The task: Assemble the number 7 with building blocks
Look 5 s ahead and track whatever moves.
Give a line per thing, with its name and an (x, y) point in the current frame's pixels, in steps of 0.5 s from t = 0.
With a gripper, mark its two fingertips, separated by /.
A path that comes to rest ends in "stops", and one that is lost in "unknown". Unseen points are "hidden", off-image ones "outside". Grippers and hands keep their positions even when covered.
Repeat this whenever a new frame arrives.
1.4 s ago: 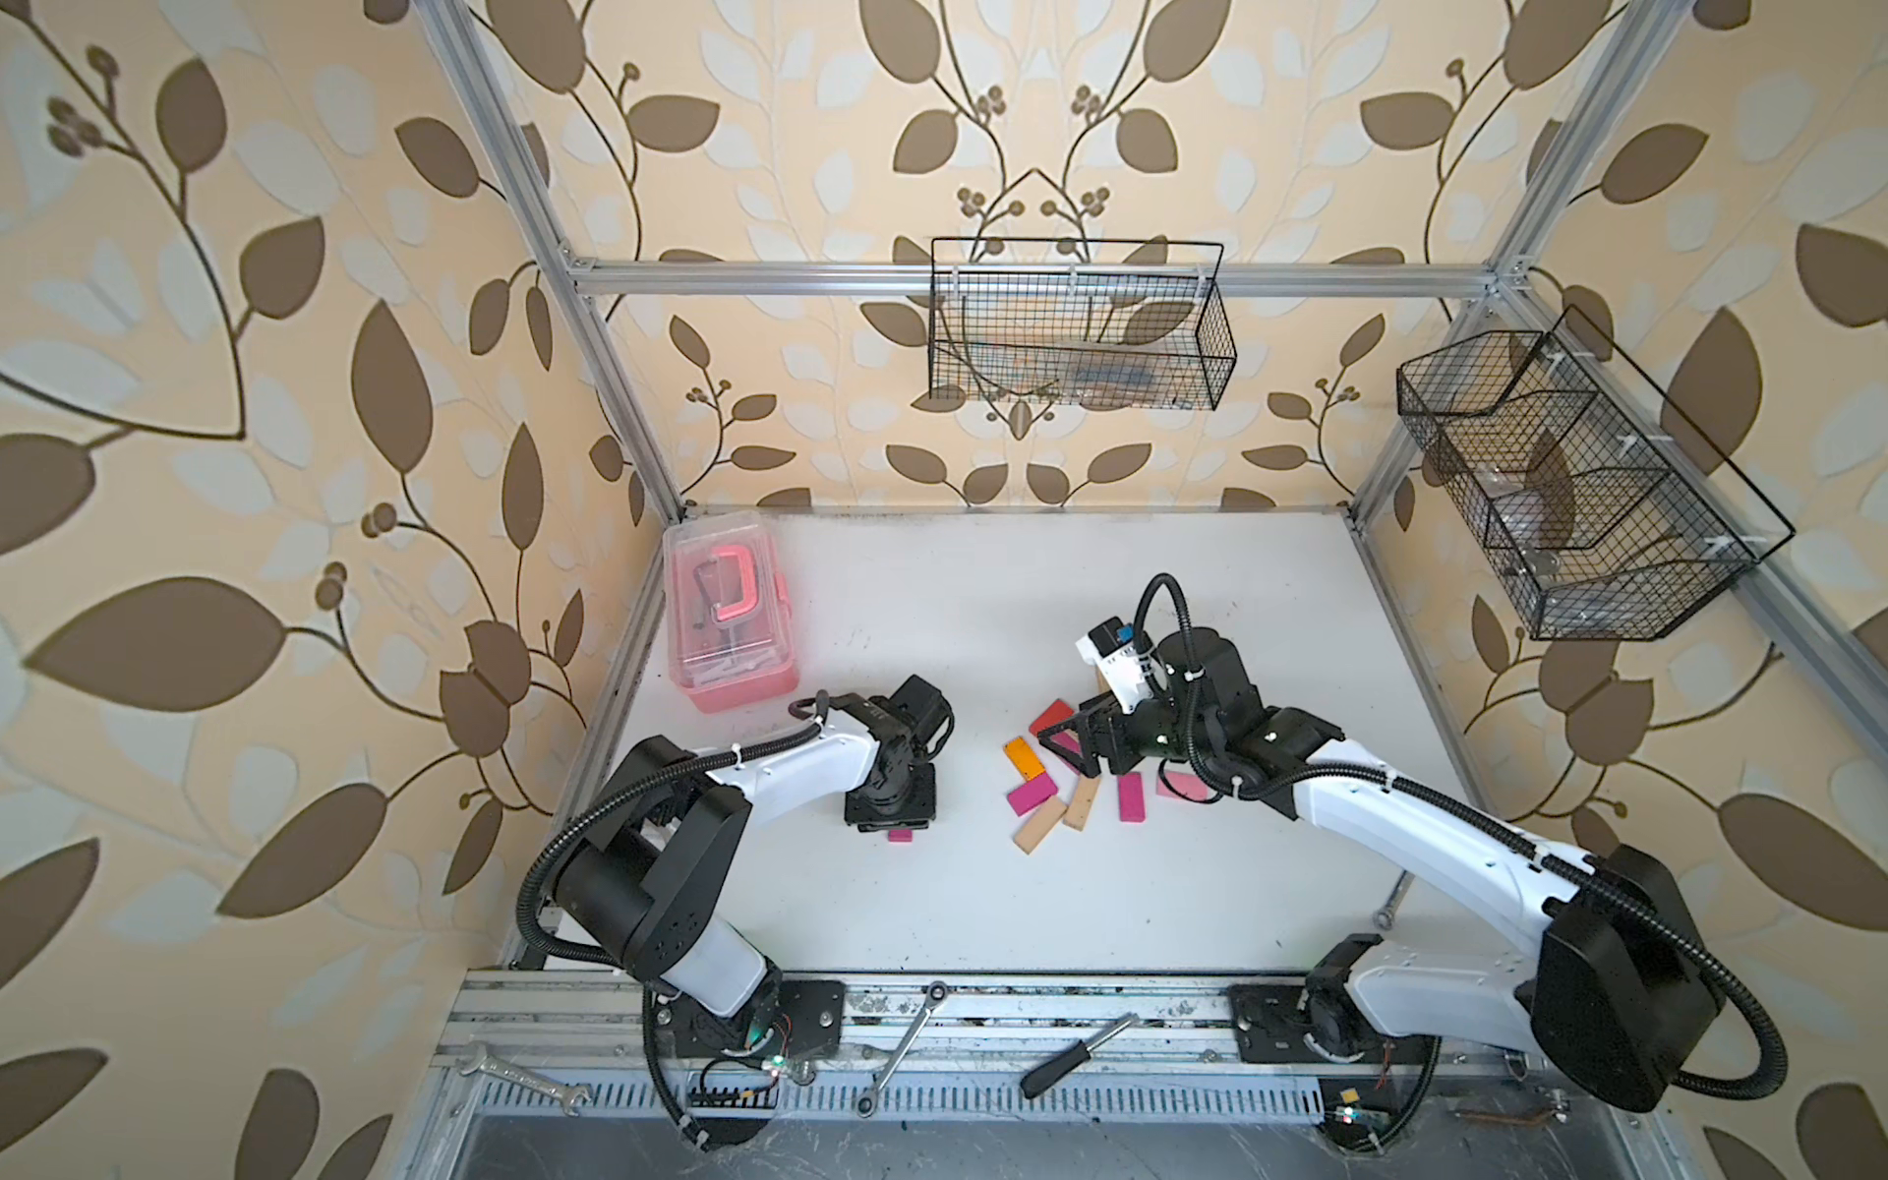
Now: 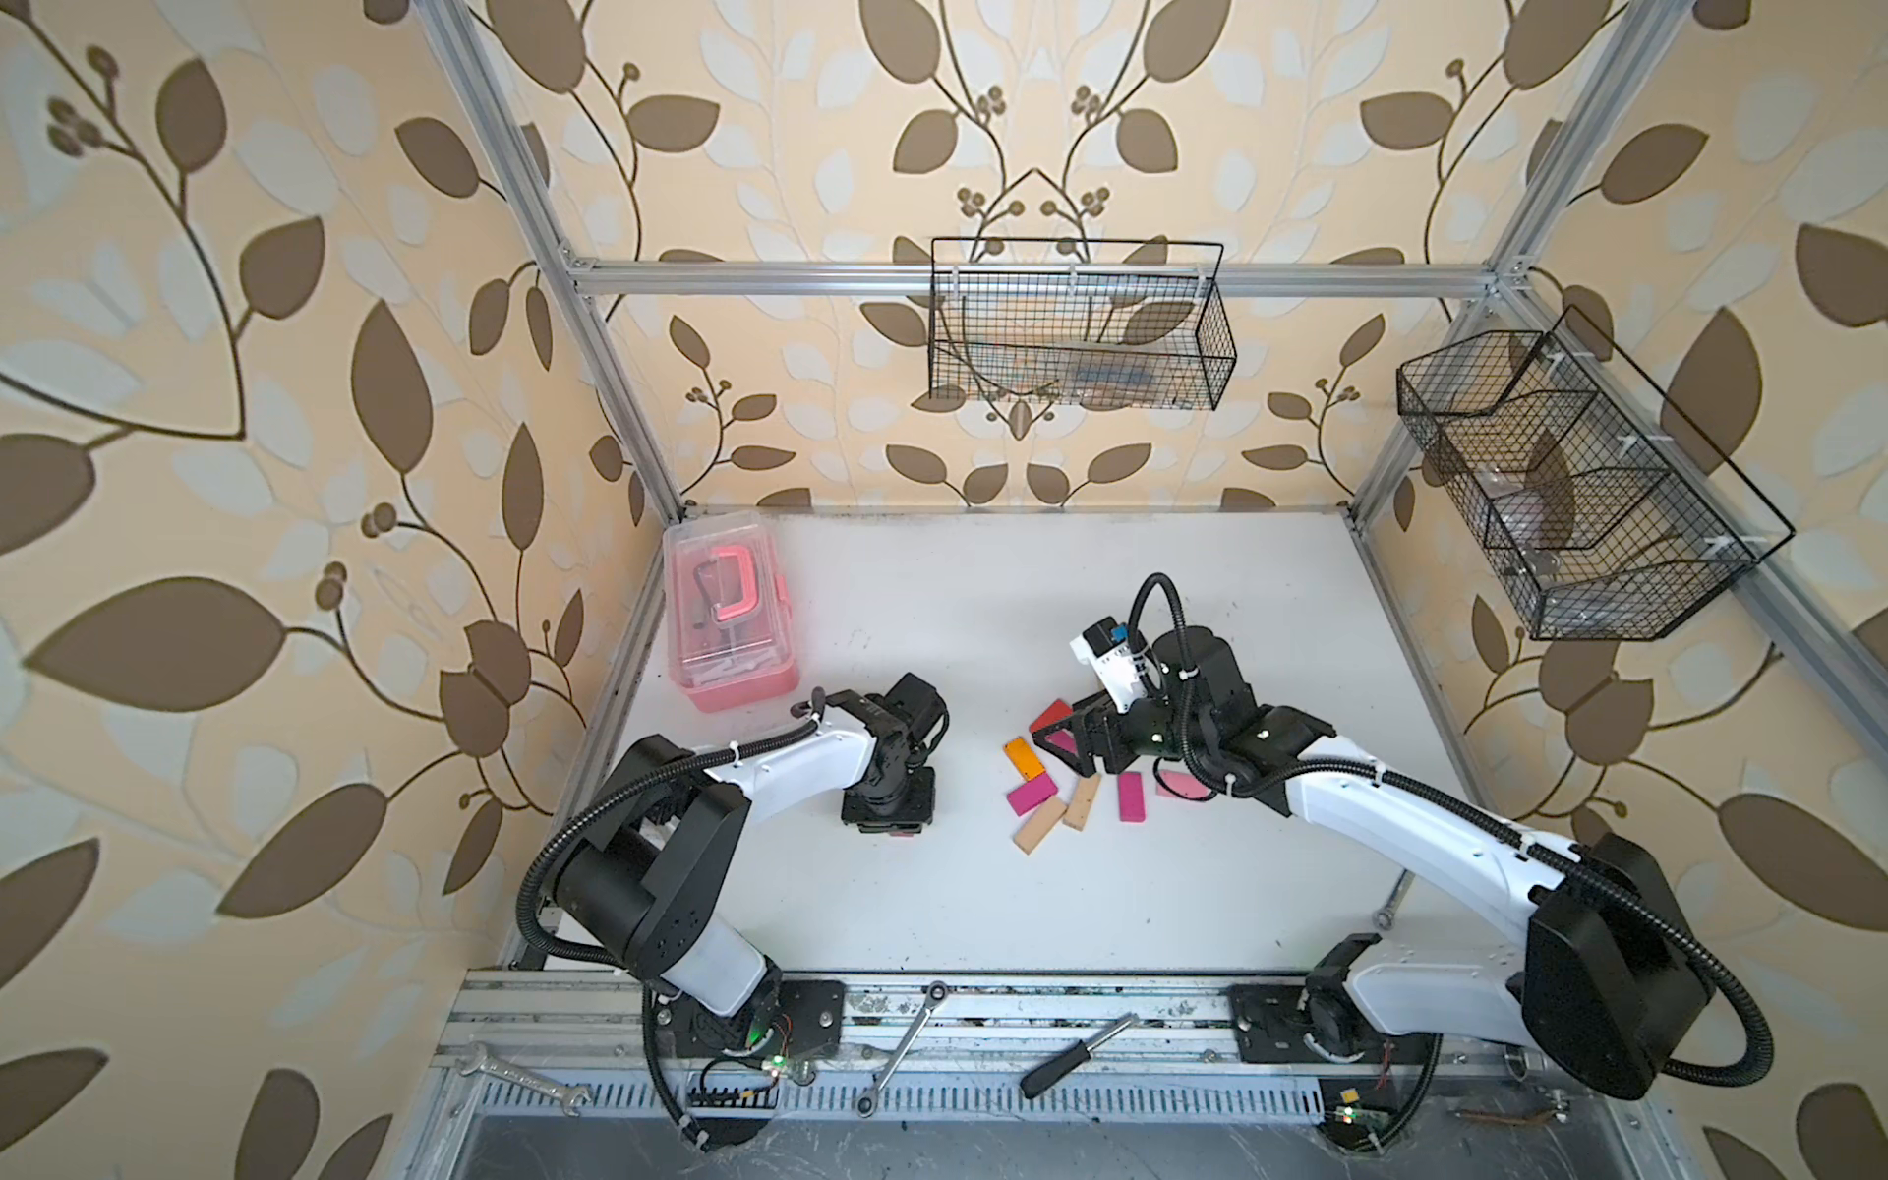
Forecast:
robot's left gripper: (891, 826)/(914, 826) (894, 816)/(916, 817) (896, 812)/(919, 813) (893, 810)/(925, 810) (868, 807)/(941, 806) (826, 761)/(908, 754) (809, 761)/(892, 754) stops
robot's right gripper: (1035, 738)/(1071, 712) (1033, 741)/(1069, 715) (1030, 743)/(1067, 717) (1033, 750)/(1072, 727) (1036, 763)/(1076, 739) (1017, 849)/(1068, 824) (993, 828)/(1048, 818) (1007, 781)/(1061, 776) (971, 801)/(1020, 793) (940, 793)/(991, 780) (928, 796)/(941, 790)

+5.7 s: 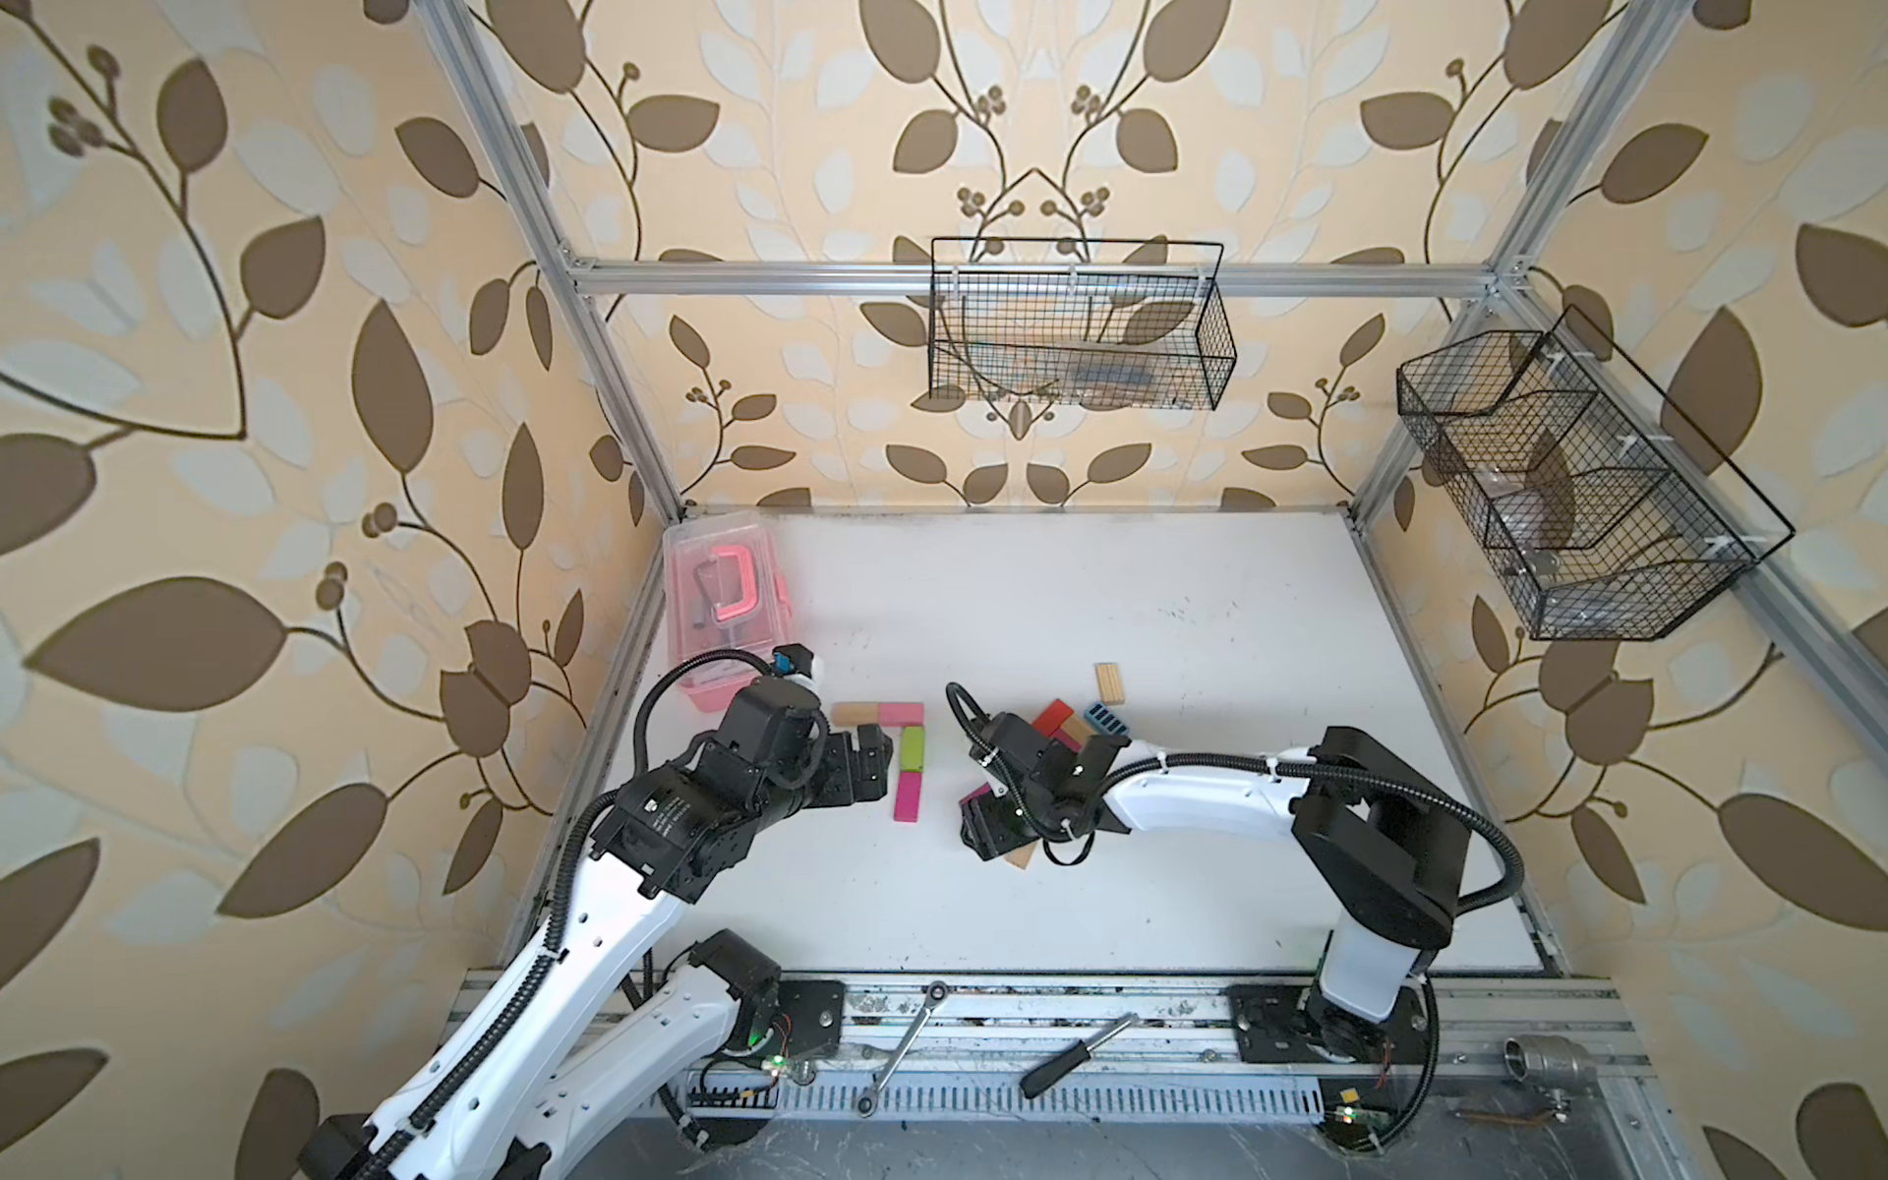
magenta block: (982, 805) hidden hidden (917, 855) (908, 863) (906, 864) hidden hidden hidden hidden hidden
robot's left gripper: (806, 754)/(888, 746) (806, 753)/(887, 746) (804, 753)/(886, 745) (796, 765)/(877, 753) (810, 797)/(887, 775) (865, 863)/(934, 853) (872, 873)/(924, 872) (890, 864)/(918, 864) stops
robot's right gripper: (965, 837)/(1005, 820) (937, 796)/(981, 784) (957, 808)/(975, 801) (925, 864)/(947, 855) (932, 843)/(977, 827) (1035, 724)/(1084, 709) (1057, 707)/(1103, 688) (1064, 708)/(1107, 688) stops

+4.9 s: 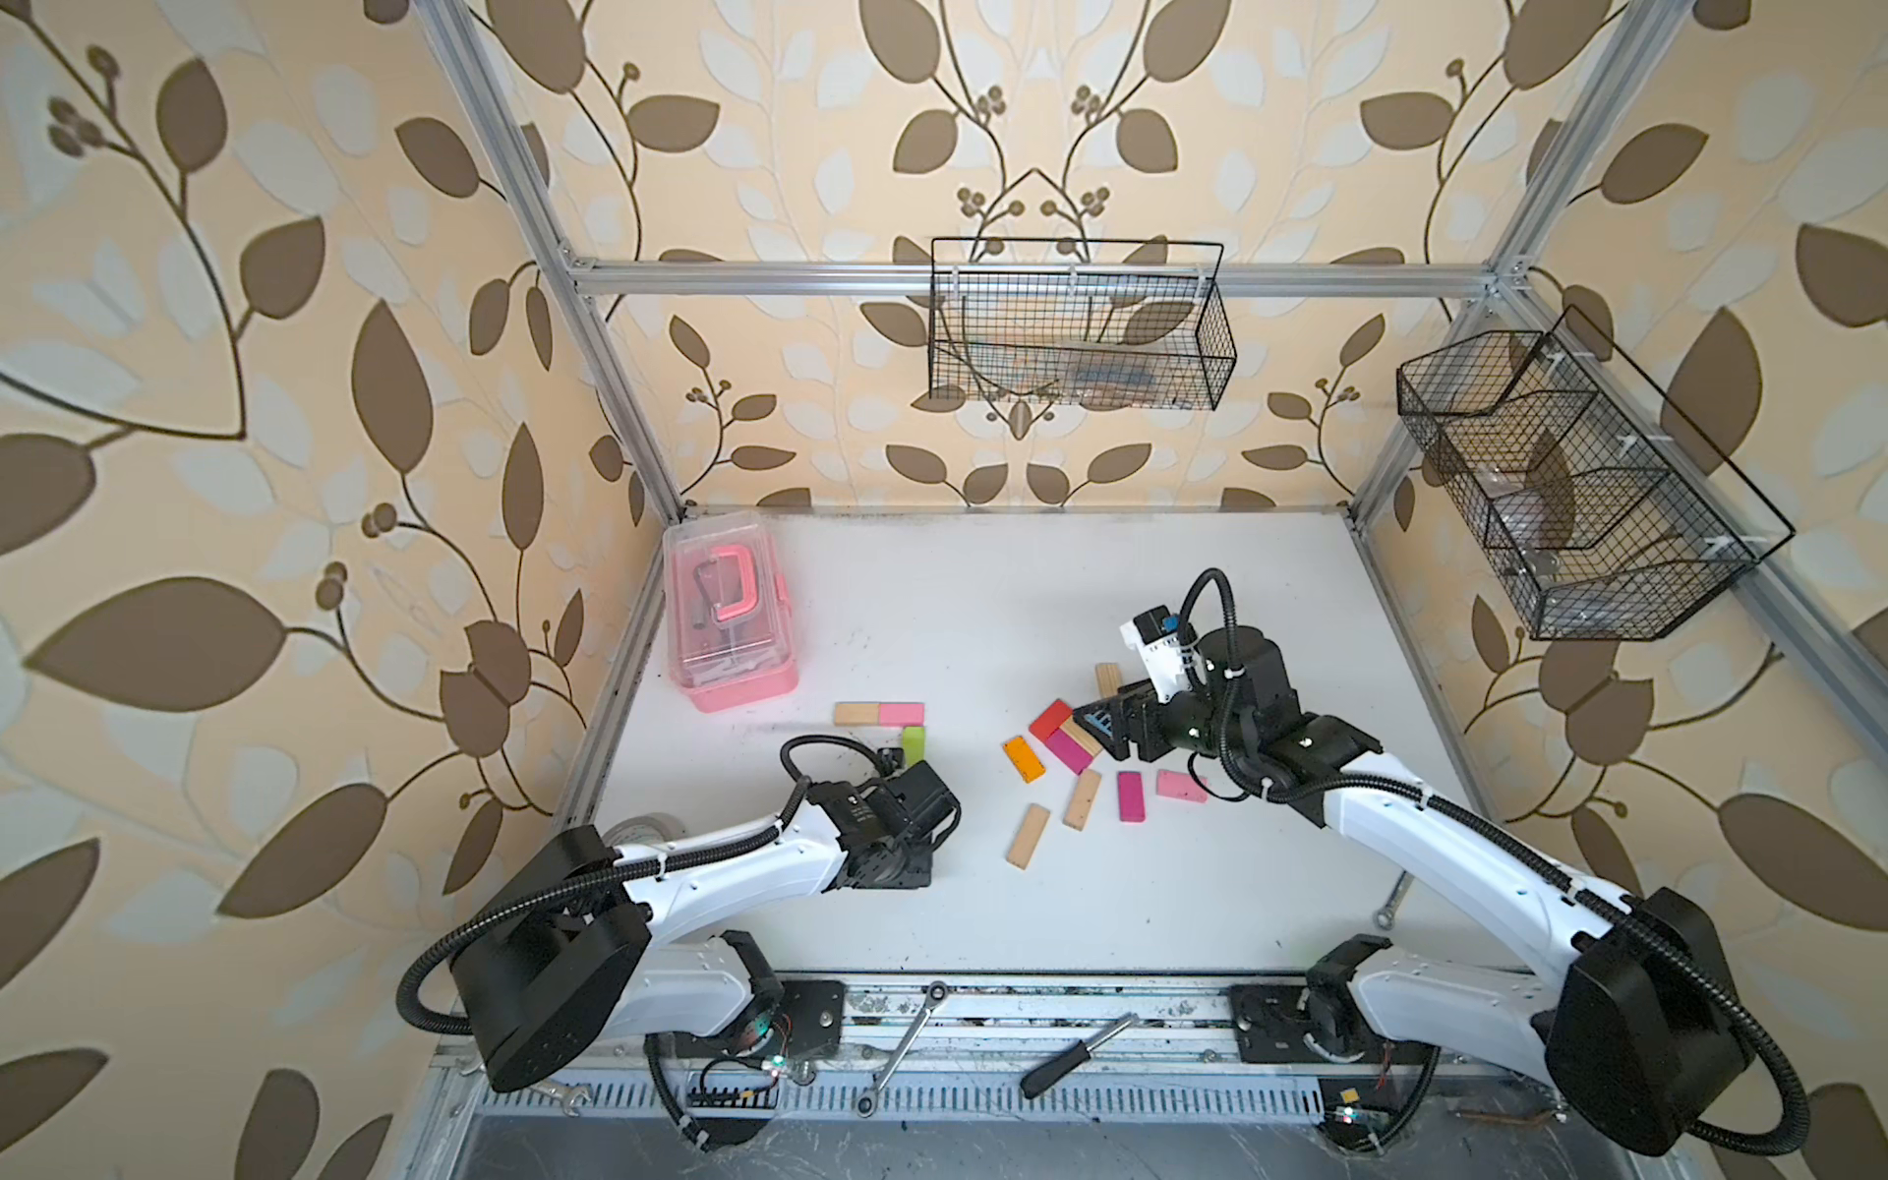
robot's left gripper: (885, 860)/(908, 860) (891, 851)/(914, 852) (890, 849)/(914, 849) (876, 850)/(930, 850) (828, 851)/(904, 840) (824, 888)/(885, 875) (823, 899)/(894, 888) (835, 881)/(906, 869) (831, 879)/(909, 867) (848, 812)/(931, 804) (835, 727)/(919, 725)
robot's right gripper: (1075, 715)/(1117, 695) (1075, 715)/(1116, 695) (1076, 714)/(1117, 695) (1076, 714)/(1117, 695) (1043, 744)/(1078, 717) (1006, 768)/(1038, 737) (1018, 754)/(1051, 726) (1021, 755)/(1054, 727) (1021, 754)/(1055, 726) (1022, 753)/(1057, 726) (1005, 782)/(1043, 757)

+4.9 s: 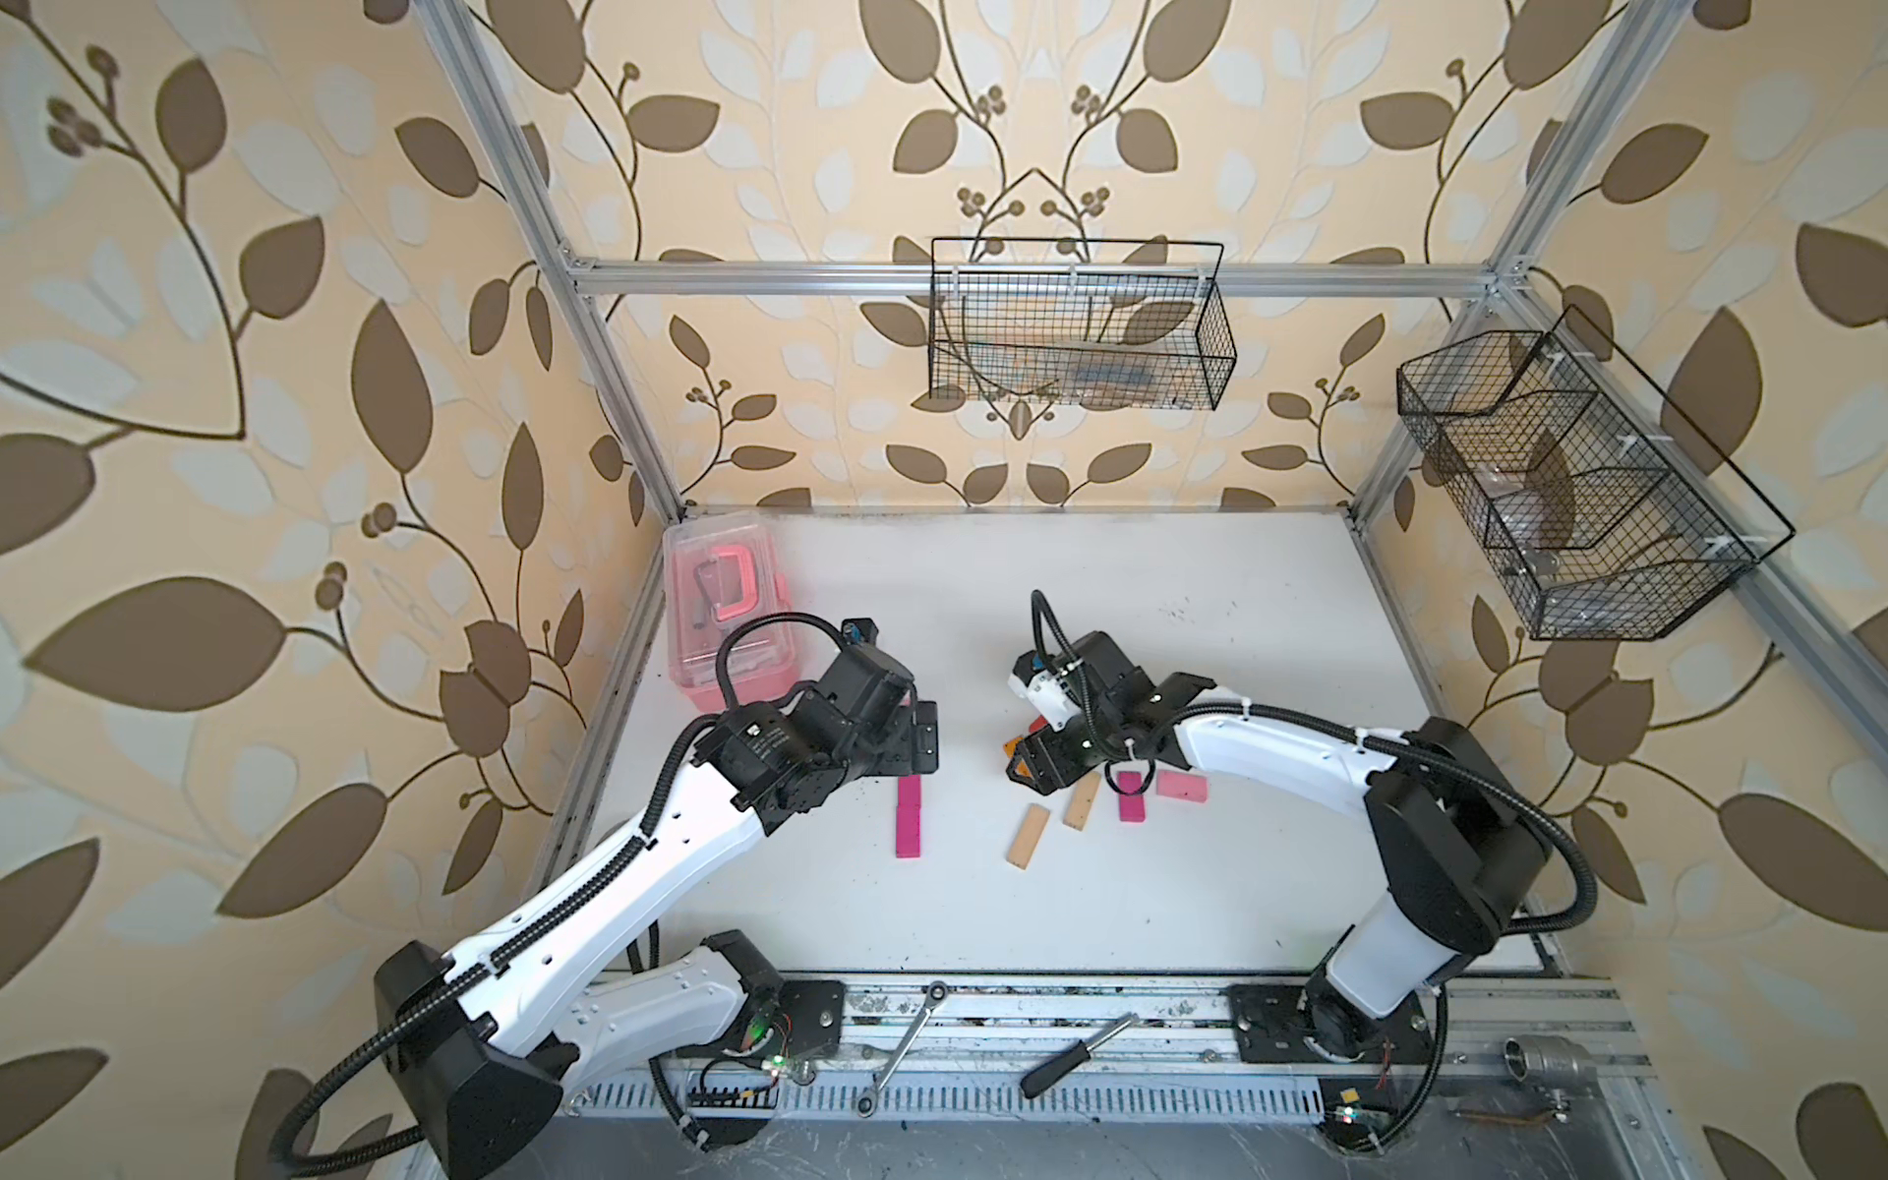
orange block: (1024, 758) (1012, 748) (1000, 737) (994, 700) stops
red block: (1050, 720) (1050, 720) (1050, 720) (1050, 720) (1050, 720) (1050, 720) (1050, 720) hidden hidden (1171, 782) (1171, 782)
magenta block: hidden hidden (1068, 749) (1068, 749) (1068, 749) (1068, 749) (1068, 749) (1074, 755) (1086, 766) (1124, 808) (1124, 808)
magenta block: (1130, 796) (1130, 796) (1130, 796) (1130, 796) (1130, 796) (1130, 796) (1130, 796) (1130, 796) (1133, 801) (1162, 855) (1162, 855)
yellowish wooden block: hidden hidden (1086, 735) (1086, 735) (1086, 735) (1086, 735) (1086, 735) (1092, 739) (1105, 751) (1151, 811) (1151, 811)
light pink block: (1180, 785) (1180, 785) (1180, 785) (1180, 785) (1180, 785) (1180, 785) (1180, 785) (1180, 785) (1180, 785) (1215, 794) (1221, 794)
robot's left gripper: (846, 730)/(929, 728) (832, 741)/(914, 743) (829, 737)/(912, 740) (812, 727)/(897, 729) (809, 723)/(893, 724) (803, 721)/(888, 721) (803, 719)/(889, 719) (816, 721)/(900, 722) (827, 715)/(910, 717) (855, 709)/(935, 715) (862, 710)/(940, 716)
robot's right gripper: (1010, 774)/(1046, 750) (1007, 775)/(1039, 754) (989, 746)/(1000, 734) (1002, 698)/(1007, 683) (996, 717)/(996, 702) (995, 716)/(994, 695) (1002, 691)/(1012, 647) (1023, 722)/(1036, 702) (1028, 737)/(1047, 720) (1135, 770)/(1159, 759) (1100, 694)/(1165, 676)

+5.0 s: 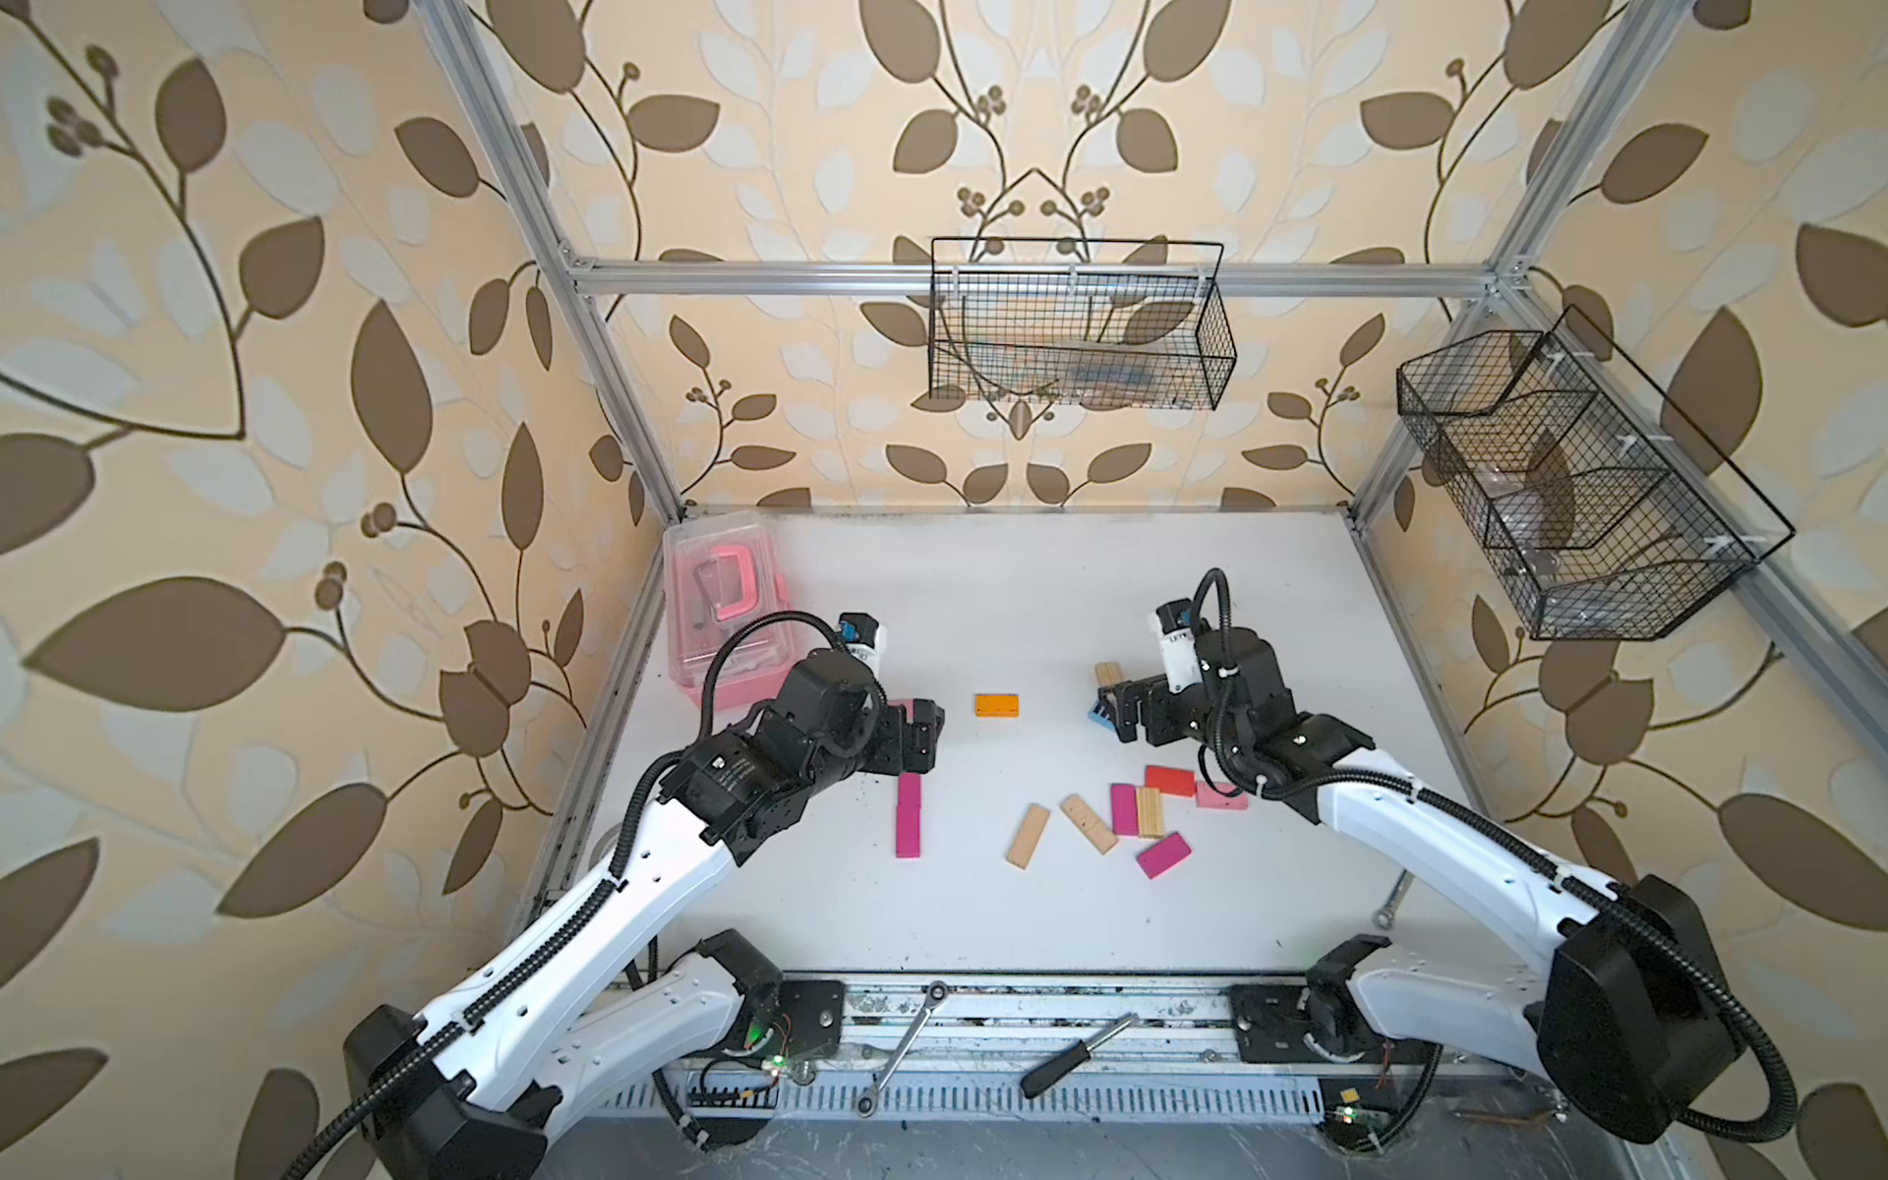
robot's left gripper: (862, 710)/(940, 716) (850, 718)/(929, 724) (850, 718)/(929, 724) (847, 718)/(927, 724) (843, 716)/(923, 721) (842, 716)/(922, 721) (840, 716)/(920, 721) (840, 716)/(920, 722) (842, 717)/(922, 722) (833, 712)/(912, 719) (824, 711)/(903, 718)
robot's right gripper: (1100, 694)/(1165, 676) (1082, 700)/(1132, 689) (1099, 730)/(1137, 710) (1069, 738)/(1080, 726) (1043, 718)/(1047, 703) (1047, 711)/(1047, 695) (1048, 718)/(1046, 702) (1050, 717)/(1049, 701) (1075, 790)/(1076, 719) (1044, 870)/(1025, 792) (1030, 855)/(1016, 813)

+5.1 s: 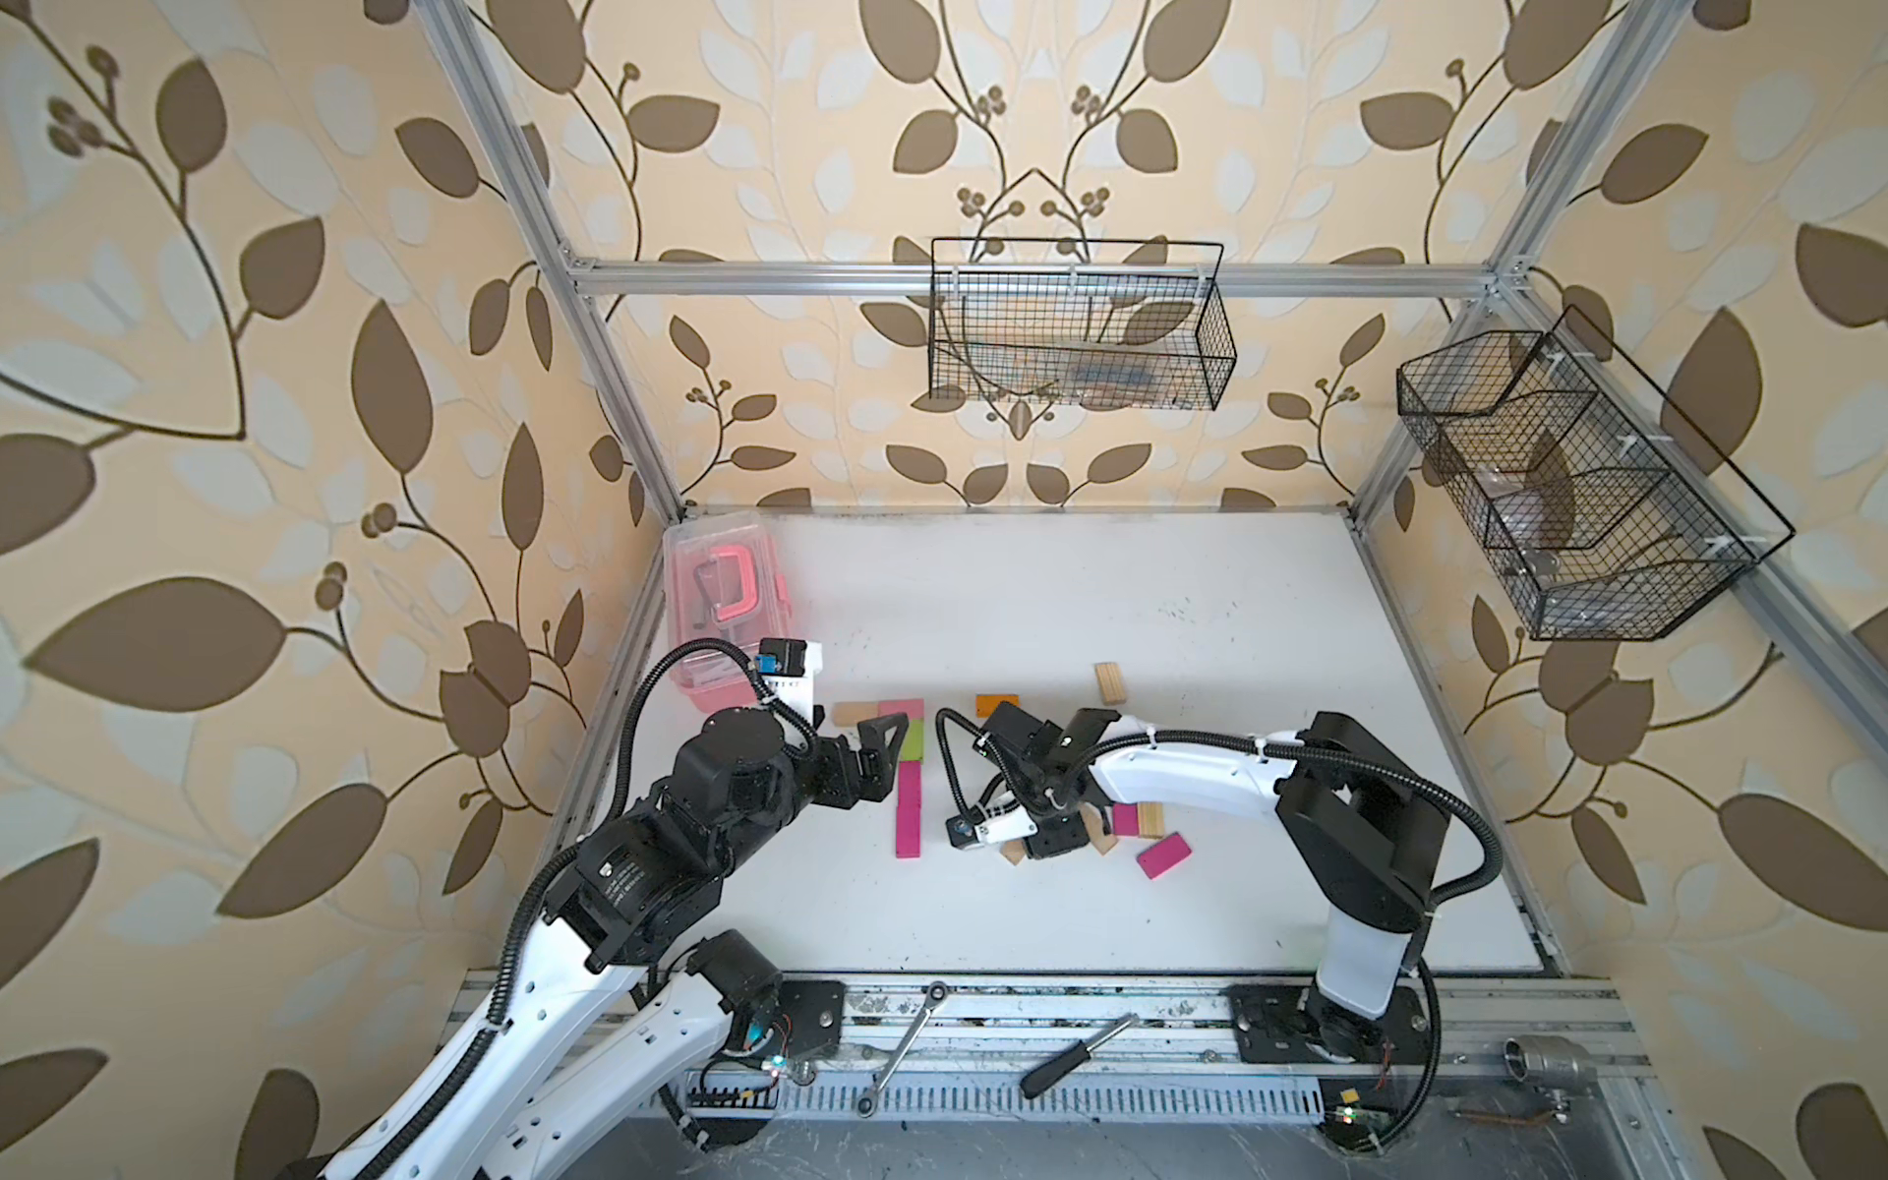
plain wooden block: (1024, 838) (1030, 785) (1047, 708) stops
robot's right gripper: (1037, 848)/(1026, 814) (1044, 794)/(1042, 774) (1062, 719)/(1062, 700) (1066, 714)/(1065, 694) (1055, 714)/(1053, 699) (1053, 713)/(1051, 695) (1052, 715)/(1050, 691) (1070, 701)/(1075, 668) (1090, 756)/(1098, 725) (1094, 765)/(1100, 740) (1104, 767)/(1111, 743)

